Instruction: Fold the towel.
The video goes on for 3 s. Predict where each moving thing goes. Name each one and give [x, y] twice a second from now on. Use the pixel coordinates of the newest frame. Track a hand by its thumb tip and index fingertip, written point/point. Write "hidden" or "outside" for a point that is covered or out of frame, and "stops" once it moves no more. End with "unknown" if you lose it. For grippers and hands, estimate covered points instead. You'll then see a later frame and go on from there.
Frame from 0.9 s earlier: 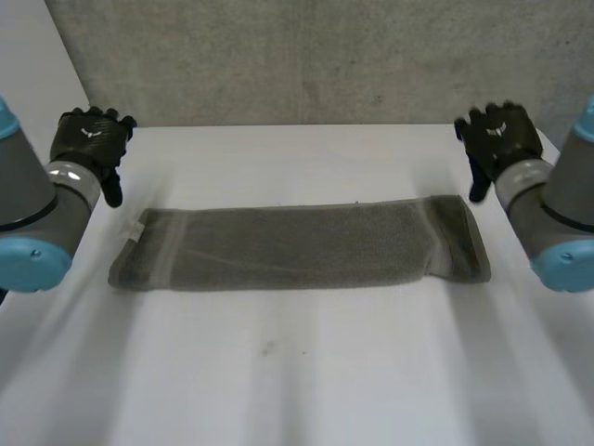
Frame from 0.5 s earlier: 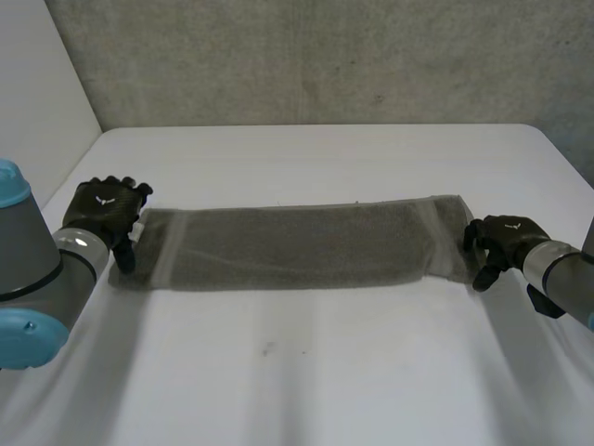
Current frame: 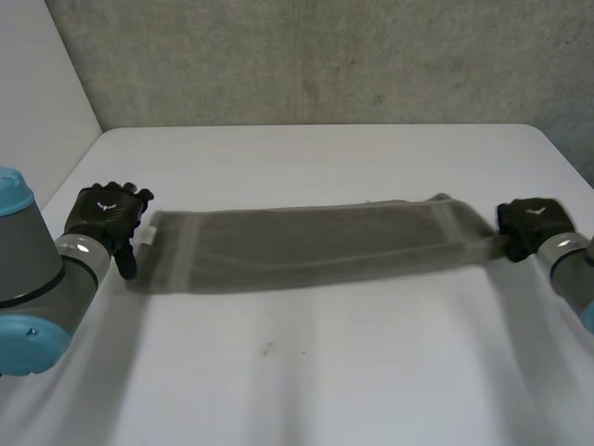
gray towel: [310, 245] [368, 255] [343, 257] [319, 259] [305, 263] [291, 267] [286, 270]
left hand: [129, 275]/[150, 195] [129, 278]/[150, 198] [178, 260]/[197, 176] [226, 242]/[244, 153] [213, 249]/[227, 160] [200, 256]/[210, 167] [232, 290]/[238, 208]
right hand: [511, 256]/[504, 236] [497, 174]/[493, 154] [433, 222]/[422, 174] [369, 269]/[351, 194] [337, 267]/[311, 187] [304, 265]/[271, 179] [308, 286]/[283, 211]

